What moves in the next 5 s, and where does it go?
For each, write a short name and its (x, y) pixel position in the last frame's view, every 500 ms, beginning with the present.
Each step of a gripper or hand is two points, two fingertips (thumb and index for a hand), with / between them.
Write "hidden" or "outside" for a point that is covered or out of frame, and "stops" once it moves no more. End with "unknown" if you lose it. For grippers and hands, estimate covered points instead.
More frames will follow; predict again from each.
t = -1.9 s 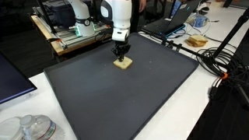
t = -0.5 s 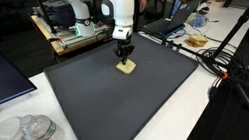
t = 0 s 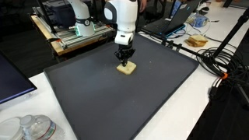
human hand: (140, 9)/(140, 12) (141, 9)/(141, 12) (141, 9)/(141, 12) (141, 9)/(140, 12) (141, 9)/(140, 12) (141, 9)/(140, 12) (141, 9)/(141, 12) outside outside outside (145, 10)/(146, 13)
gripper: (123, 64)/(126, 63) (123, 64)/(126, 63) (124, 64)/(126, 63) (124, 64)/(126, 63) (124, 64)/(126, 63) (123, 59)/(125, 58) (124, 55)/(127, 54) (127, 51)/(130, 51) (129, 48)/(132, 48) (133, 46)/(135, 47) (135, 49)/(137, 50)

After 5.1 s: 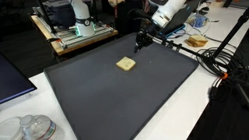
gripper: (135, 49)/(138, 50) (137, 53)/(139, 54) (137, 57)/(139, 58) (134, 61)/(136, 61) (132, 67)/(134, 66) (128, 69)/(130, 67) (122, 68)/(124, 66) (119, 66)/(121, 64) (116, 63)/(118, 60) (114, 60)/(116, 58) (112, 58)/(114, 56)

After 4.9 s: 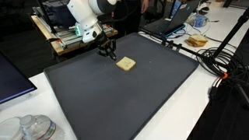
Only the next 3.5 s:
gripper: (112, 59)/(115, 57) (113, 56)/(116, 54) (117, 53)/(120, 52) (118, 52)/(121, 51) (118, 52)/(120, 52) (122, 51)/(124, 50) (129, 45)/(131, 44) (132, 42)/(134, 42)

